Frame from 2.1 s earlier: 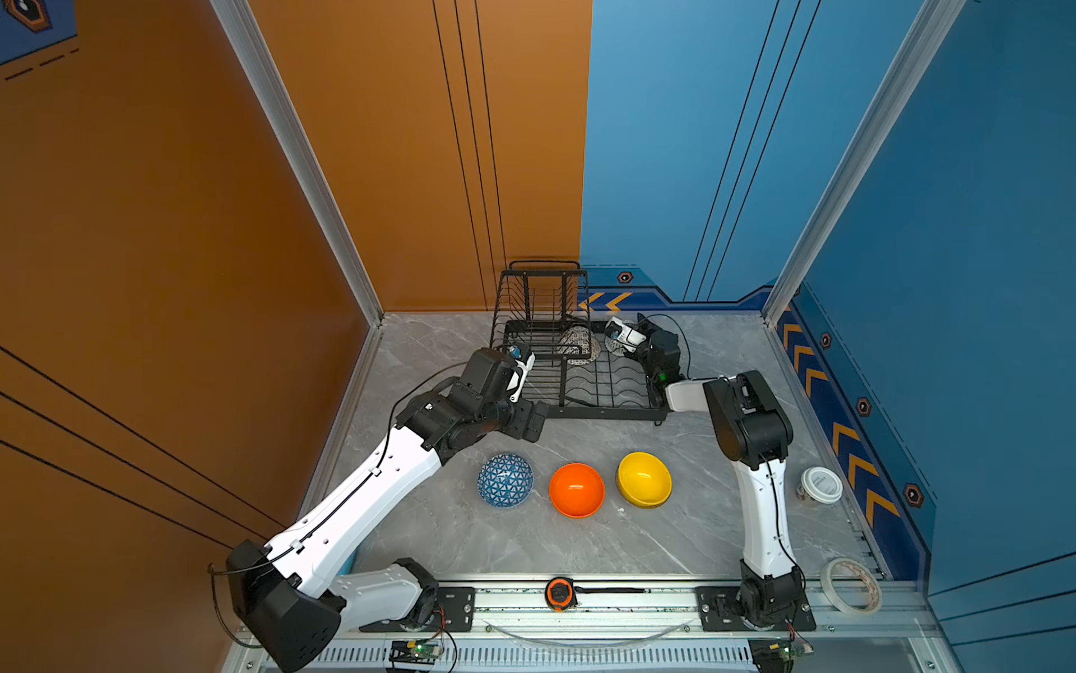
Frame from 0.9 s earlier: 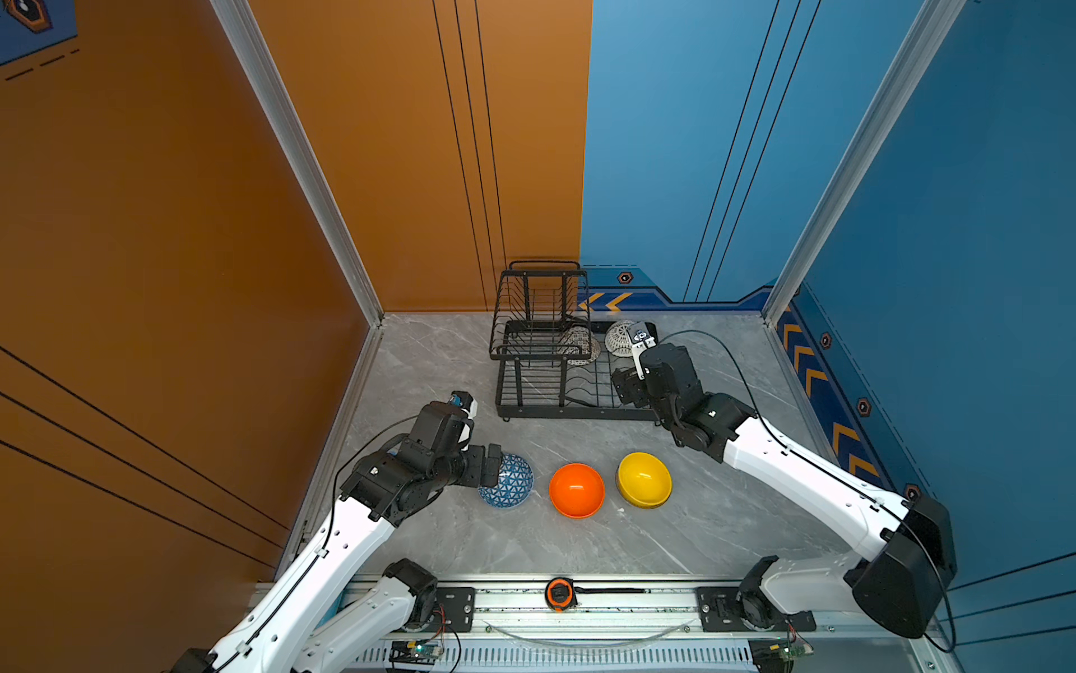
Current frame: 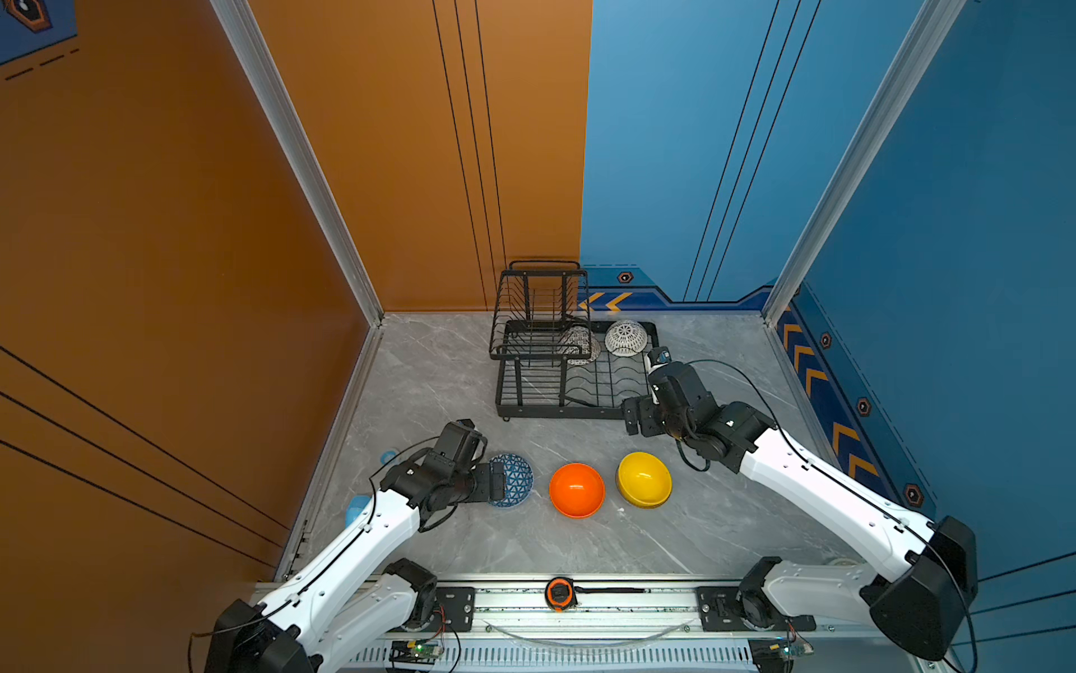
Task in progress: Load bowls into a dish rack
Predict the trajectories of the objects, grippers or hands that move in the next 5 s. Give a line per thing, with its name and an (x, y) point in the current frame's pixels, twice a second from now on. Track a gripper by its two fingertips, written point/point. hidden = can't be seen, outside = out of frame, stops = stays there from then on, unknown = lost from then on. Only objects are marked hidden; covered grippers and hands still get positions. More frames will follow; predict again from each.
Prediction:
blue patterned bowl: (506, 480) (506, 480) (506, 480) (510, 476) (526, 453) (539, 443) (551, 433) (559, 429) (569, 427) (586, 424) (614, 408)
robot's left gripper: (463, 484)/(504, 481) (473, 488)/(498, 485) (484, 489)/(492, 488) (485, 482)/(488, 482) (505, 447)/(508, 447) (525, 415)/(528, 416) (535, 421)/(538, 422) (535, 418)/(539, 419) (533, 413)/(547, 417) (505, 408)/(548, 422) (493, 408)/(536, 420)
robot's right gripper: (625, 407)/(670, 399) (622, 409)/(667, 400) (621, 410)/(666, 401) (623, 409)/(668, 401) (607, 414)/(648, 402) (559, 435)/(598, 418) (560, 421)/(588, 414) (569, 418)/(574, 416) (577, 413)/(583, 411) (602, 403)/(606, 401) (632, 382)/(634, 380)

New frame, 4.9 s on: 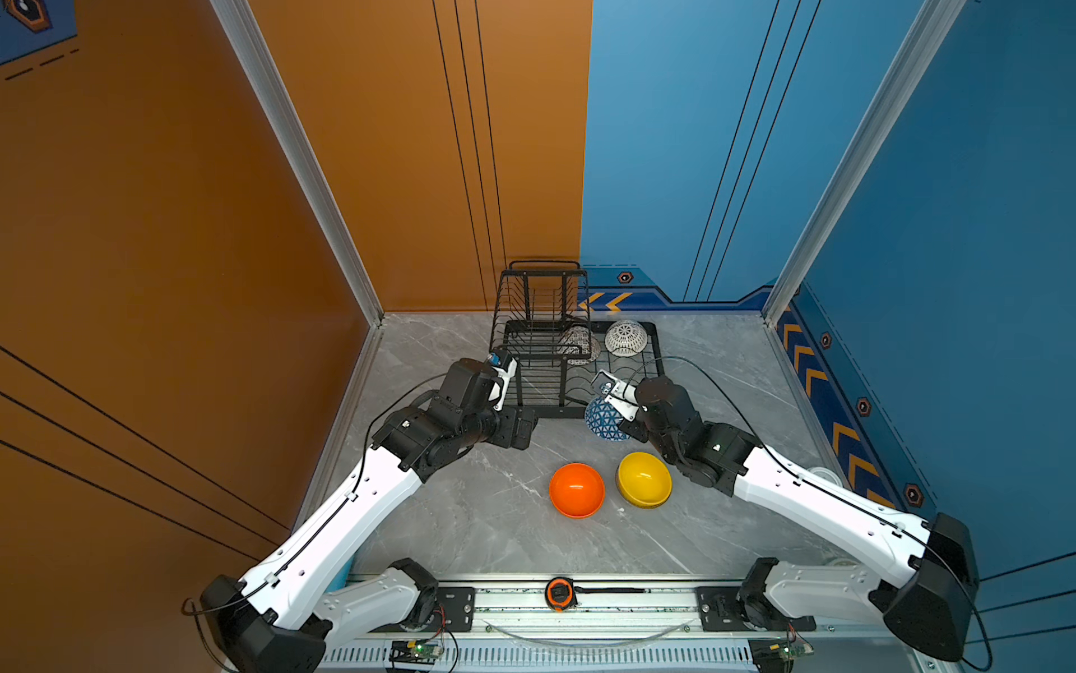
blue patterned bowl: (610, 416) (630, 377) (633, 361) (626, 352) (611, 356) (595, 365) (585, 368) stops
robot's left gripper: (494, 408)/(537, 420) (490, 409)/(533, 421) (488, 410)/(531, 423) (486, 409)/(529, 421) (482, 410)/(525, 421) (479, 411)/(522, 422) (479, 411)/(522, 422) stops
robot's right gripper: (626, 389)/(629, 386) (653, 347)/(655, 345) (651, 340)/(653, 338) (641, 333)/(642, 331) (625, 334)/(626, 332) (606, 344)/(607, 342) (592, 341)/(592, 339) (580, 340)/(581, 338) (581, 345)/(582, 343) stops

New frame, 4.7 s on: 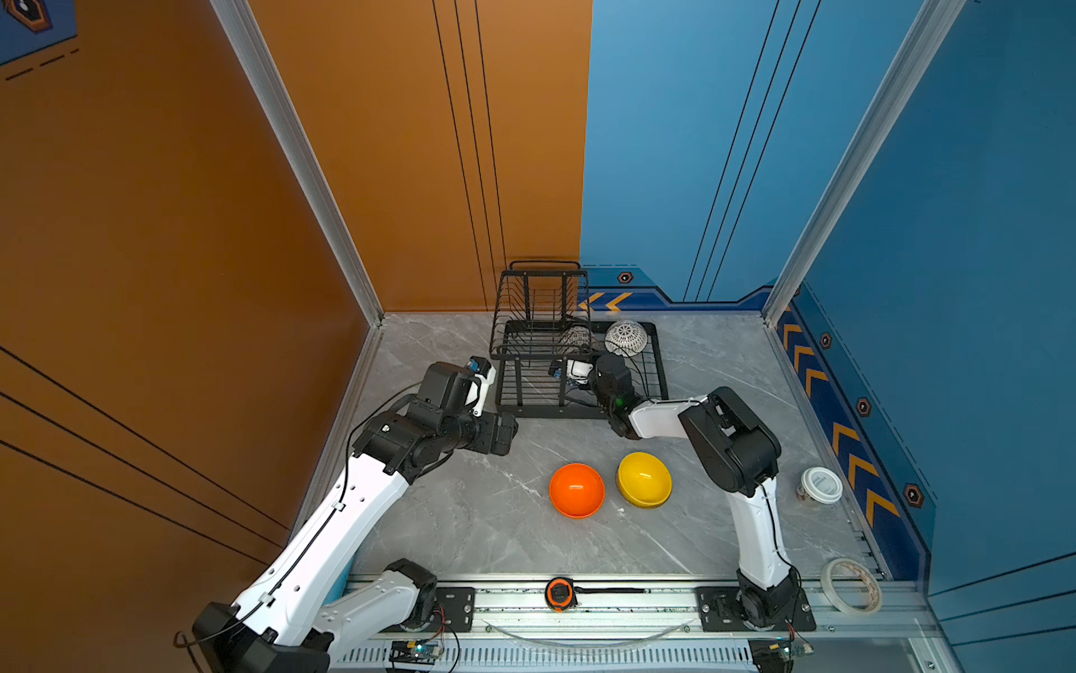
robot's left gripper: (473, 418)/(517, 428) (474, 418)/(517, 429) (474, 418)/(517, 428) (470, 419)/(514, 429) (472, 427)/(516, 439) (491, 447)/(533, 463) (516, 463)/(556, 479) (530, 469)/(569, 484) (539, 479)/(572, 491) (546, 487)/(570, 495) (554, 490)/(568, 495)
robot's right gripper: (584, 349)/(586, 344) (585, 356)/(595, 330) (595, 356)/(607, 328) (614, 357)/(627, 329) (632, 365)/(661, 333) (625, 388)/(667, 364) (624, 397)/(668, 381) (617, 402)/(660, 387) (616, 403)/(659, 388) (619, 405)/(661, 390) (623, 407)/(666, 393)

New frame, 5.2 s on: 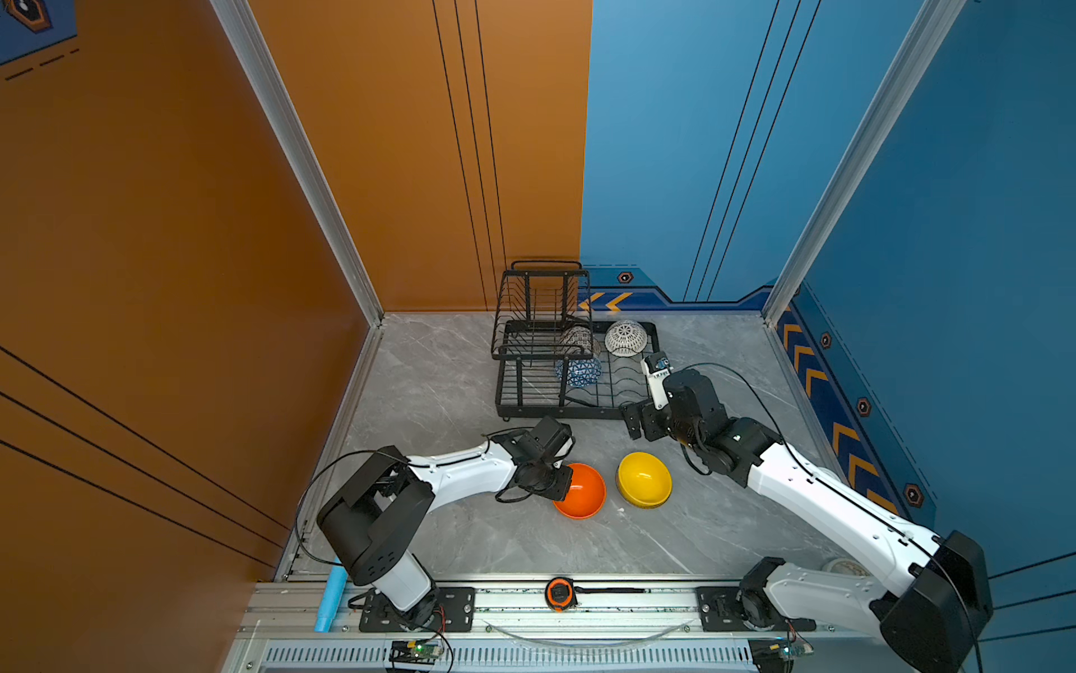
orange bowl: (578, 490) (580, 493) (567, 471) (561, 445) (563, 436) (569, 437) (570, 434) (575, 430) (595, 419) (617, 403) (641, 369)
robot's left gripper: (560, 489)/(567, 491) (563, 486)/(567, 487) (549, 467)/(553, 468) (539, 435)/(543, 437) (544, 421)/(549, 423) (551, 423)/(556, 425) (553, 419)/(557, 421) (548, 417)/(562, 422) (521, 414)/(563, 429) (501, 423)/(543, 435) (500, 423)/(541, 434)
robot's right gripper: (623, 408)/(666, 393) (622, 409)/(664, 394) (618, 418)/(659, 402) (589, 426)/(627, 407) (572, 432)/(609, 416) (575, 426)/(592, 420) (582, 423)/(586, 422) (584, 422)/(588, 421) (596, 414)/(600, 413) (639, 387)/(643, 385) (664, 348)/(668, 346)

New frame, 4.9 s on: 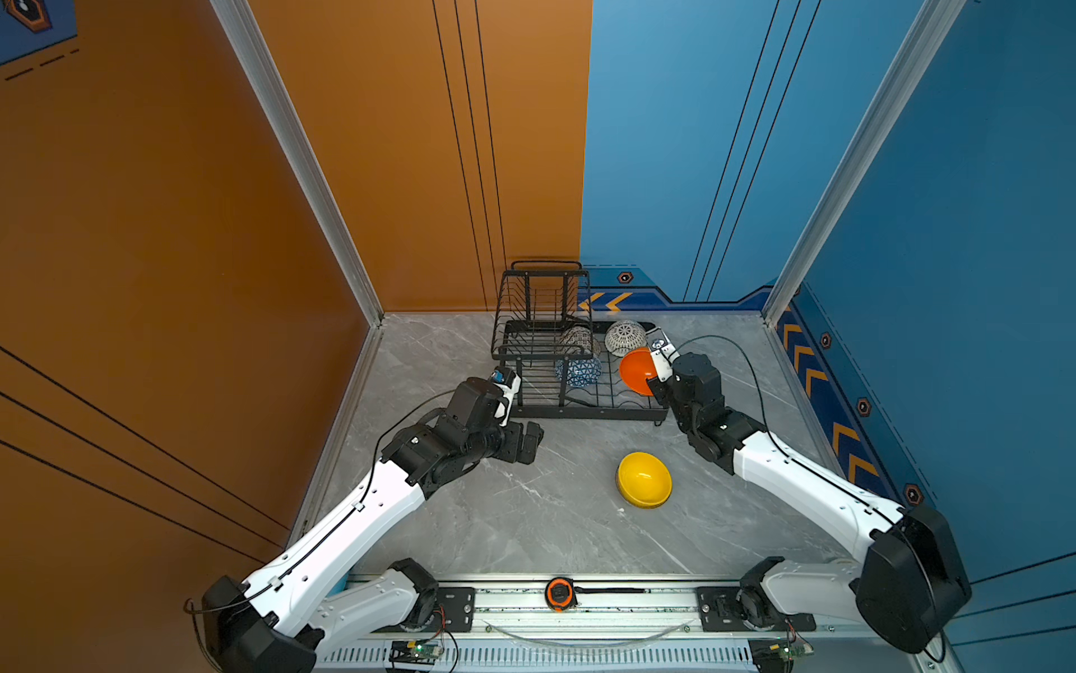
orange bowl: (642, 372) (634, 357) (627, 354) (625, 351) (623, 349) (622, 350) (624, 352) stops
robot's left gripper: (500, 423)/(541, 434) (497, 424)/(539, 435) (499, 419)/(541, 431) (497, 420)/(538, 432) (494, 420)/(536, 432) (492, 421)/(534, 432) (490, 420)/(532, 430) (490, 420)/(532, 430) (491, 420)/(533, 431) (507, 422)/(547, 436) (551, 429)/(590, 450)
robot's right gripper: (664, 355)/(668, 353) (655, 339)/(658, 336) (639, 338)/(641, 335) (640, 335)/(642, 332) (634, 336)/(636, 333) (632, 335)/(634, 333) (632, 339)/(633, 336) (631, 344)/(635, 338) (628, 345)/(648, 318) (635, 357)/(668, 329) (651, 392)/(697, 376)

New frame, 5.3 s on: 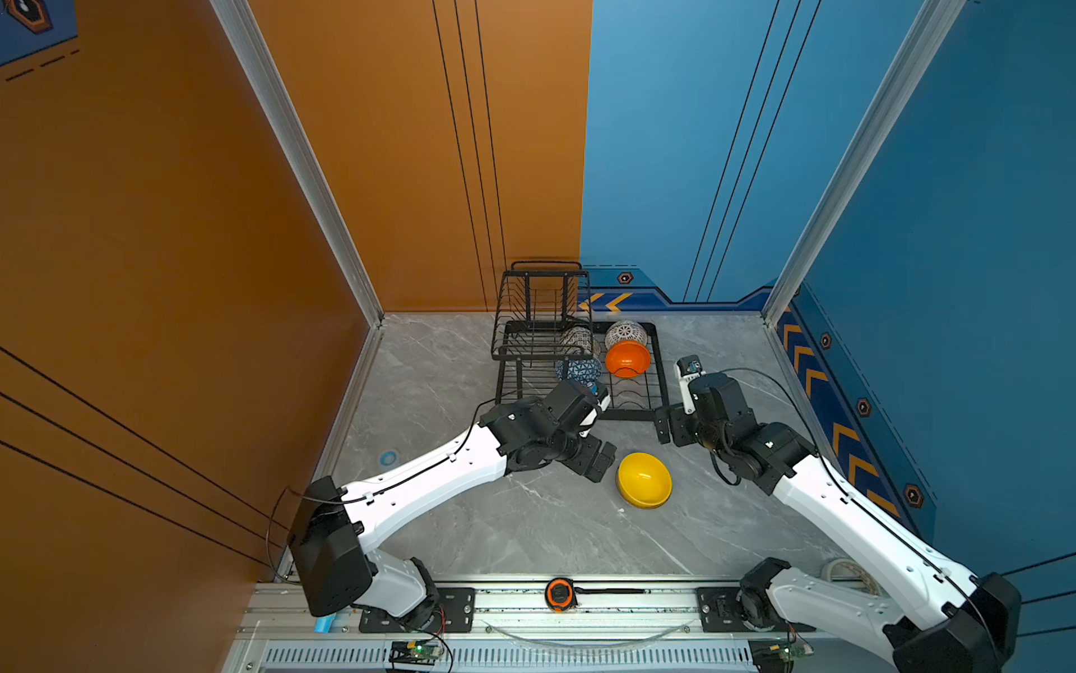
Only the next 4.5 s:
yellow bowl: (644, 480) (644, 480) (644, 480) (644, 480) (647, 481) (646, 487) (646, 485) (636, 463) (626, 437) (614, 428)
robot's left gripper: (574, 437)/(613, 461) (598, 451)/(634, 475) (611, 463)/(635, 479) (617, 471)/(629, 480) (624, 471)/(629, 475) (626, 471)/(628, 472) (626, 468)/(628, 469) (624, 451)/(626, 452) (605, 416)/(607, 417) (589, 410)/(592, 411)
robot's right gripper: (655, 412)/(702, 401) (661, 414)/(708, 406) (663, 417)/(710, 410) (662, 418)/(708, 410) (661, 418)/(707, 410) (663, 421)/(709, 414) (664, 421)/(709, 413) (663, 421)/(707, 413) (644, 428)/(685, 419) (617, 426)/(644, 421)

